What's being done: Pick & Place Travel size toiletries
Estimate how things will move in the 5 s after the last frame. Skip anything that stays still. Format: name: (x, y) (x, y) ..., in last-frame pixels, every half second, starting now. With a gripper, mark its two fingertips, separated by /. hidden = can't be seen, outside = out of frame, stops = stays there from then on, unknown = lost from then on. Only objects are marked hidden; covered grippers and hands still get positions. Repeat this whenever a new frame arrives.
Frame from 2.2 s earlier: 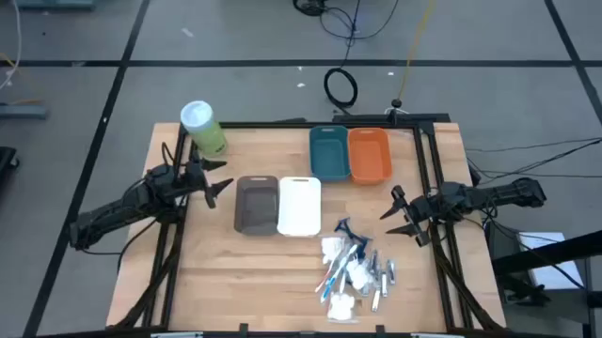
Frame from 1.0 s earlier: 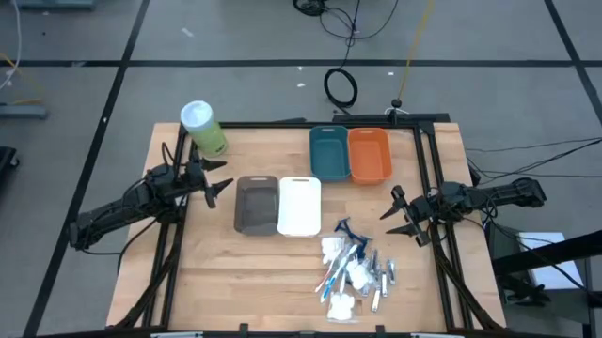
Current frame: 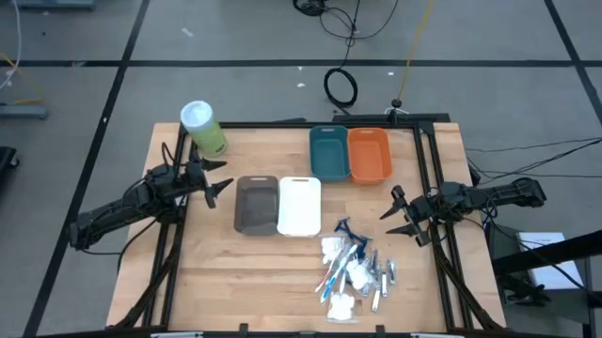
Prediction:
robot's right gripper: (386, 233)/(380, 221) (386, 233)/(380, 221) (386, 233)/(380, 221) (386, 233)/(380, 221) (392, 227)/(385, 216) (404, 218)/(395, 206) (402, 218)/(395, 204) (402, 218)/(395, 204) (402, 218)/(395, 204) (402, 218)/(395, 204) (376, 219)/(372, 206)

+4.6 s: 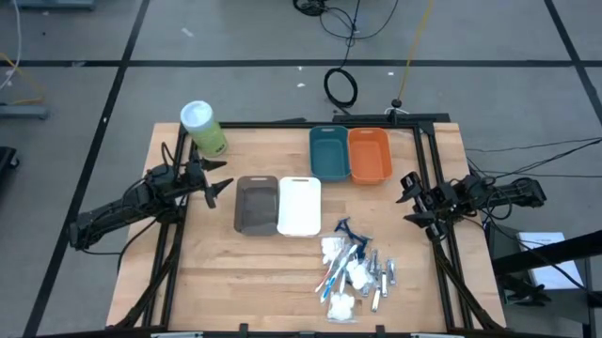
blue disposable razor: (361, 247) (361, 247) (361, 247) (361, 247) (363, 242) (364, 240) (364, 238) (364, 236) (364, 209) (350, 192) (337, 191)
robot's left gripper: (228, 164)/(234, 179) (228, 164)/(234, 179) (228, 163)/(234, 178) (228, 164)/(234, 179) (228, 164)/(234, 179) (228, 164)/(234, 179) (228, 164)/(234, 179) (228, 164)/(234, 179) (228, 164)/(234, 179) (227, 160)/(232, 173) (226, 156)/(233, 166)
robot's right gripper: (403, 216)/(396, 203) (365, 221)/(364, 206) (353, 236)/(356, 224) (368, 232)/(373, 222) (384, 231)/(389, 221) (373, 242)/(374, 232) (379, 240)/(380, 233) (385, 235)/(385, 234) (374, 213)/(374, 212) (349, 192)/(349, 191) (335, 188)/(335, 187)

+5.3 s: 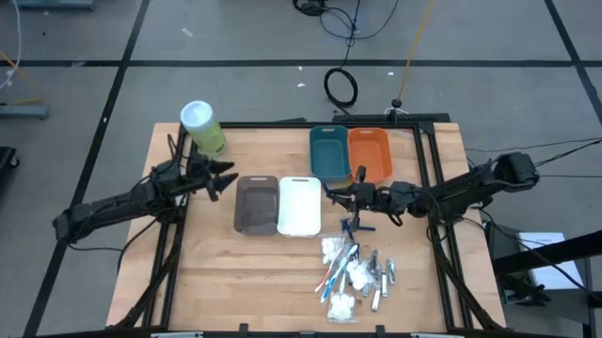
blue disposable razor: (329, 192) (324, 191) (312, 196) (312, 196) (311, 196) (281, 192) (255, 204) (255, 205) (259, 204) stops
robot's left gripper: (237, 166)/(240, 175) (266, 177)/(267, 194) (306, 184)/(306, 204) (316, 183)/(317, 203) (316, 191)/(316, 192) (284, 184)/(284, 185) (260, 193)/(261, 193) (258, 195)/(260, 197) (260, 187)/(265, 198) (261, 182)/(265, 196) (261, 182)/(265, 196)
robot's right gripper: (326, 193)/(326, 191) (320, 190)/(320, 188) (309, 196)/(309, 195) (309, 197)/(309, 195) (309, 198)/(309, 195) (316, 203)/(316, 190) (319, 201)/(319, 189) (319, 201)/(319, 189) (319, 203)/(320, 190) (337, 220)/(339, 210) (355, 228)/(358, 219)

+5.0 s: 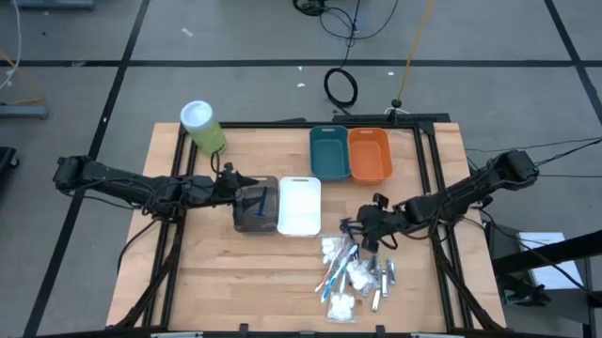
blue disposable razor: (357, 227) (357, 227) (359, 226) (353, 222) (341, 215) (333, 208) (330, 209) (328, 206) stops
robot's left gripper: (261, 182)/(265, 196) (261, 182)/(265, 197) (261, 183)/(265, 197) (261, 183)/(265, 197) (261, 182)/(265, 196) (269, 182)/(271, 199) (287, 190)/(289, 207) (302, 195)/(303, 213) (323, 201)/(322, 220) (324, 204)/(323, 218) (324, 205)/(324, 206)
robot's right gripper: (355, 228)/(358, 219) (360, 229)/(362, 222) (361, 228)/(361, 227) (354, 225)/(354, 224) (338, 213)/(338, 212) (328, 210)/(328, 208) (324, 211)/(324, 210) (321, 207)/(321, 206) stops

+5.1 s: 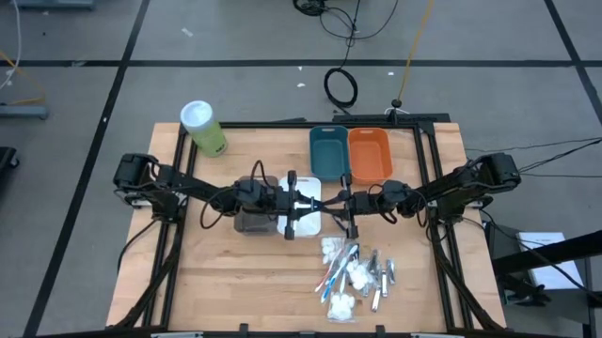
blue disposable razor: (325, 207) (289, 198) (271, 201) (253, 204) (252, 205) (253, 205) (254, 209) (257, 212) (264, 212) (272, 214) (272, 214)
robot's left gripper: (324, 205)/(324, 207) (304, 197)/(304, 197) (271, 200)/(271, 201) (259, 205)/(260, 206) (259, 204)/(260, 207) (259, 206)/(260, 208) (258, 203)/(261, 210) (257, 201)/(261, 214) (256, 201)/(261, 211) (260, 197)/(264, 208) (260, 196)/(263, 208)
robot's right gripper: (318, 209)/(318, 205) (320, 210)/(319, 196) (321, 210)/(321, 196) (321, 210)/(321, 196) (321, 210)/(321, 196) (321, 210)/(321, 196) (321, 210)/(321, 197) (321, 210)/(321, 197) (321, 210)/(321, 197) (321, 211)/(322, 199) (333, 227)/(337, 216)

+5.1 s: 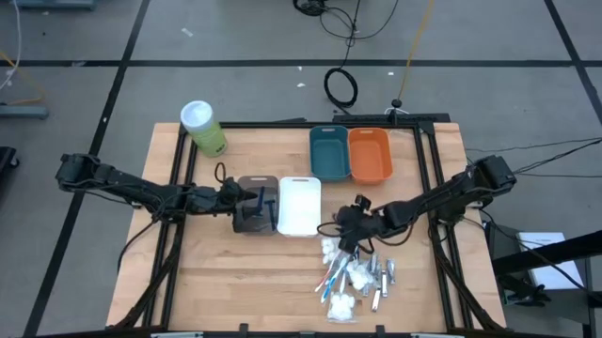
dark razor with clear cap: (342, 226) (342, 226) (342, 225) (338, 214) (333, 202) (325, 192) (329, 205) (325, 207) stops
robot's left gripper: (260, 196)/(263, 208) (260, 196)/(263, 208) (260, 196)/(263, 208) (260, 196)/(263, 208) (260, 196)/(263, 208) (264, 190)/(266, 204) (271, 185)/(274, 201) (312, 200)/(313, 217) (327, 205)/(327, 223) (327, 204)/(327, 221) (327, 210)/(327, 215)
robot's right gripper: (335, 228)/(339, 218) (339, 226)/(344, 217) (342, 224)/(344, 219) (343, 219)/(343, 218) (340, 206)/(340, 204) (321, 195)/(321, 193) (320, 208)/(319, 206) (315, 211)/(315, 209) stops

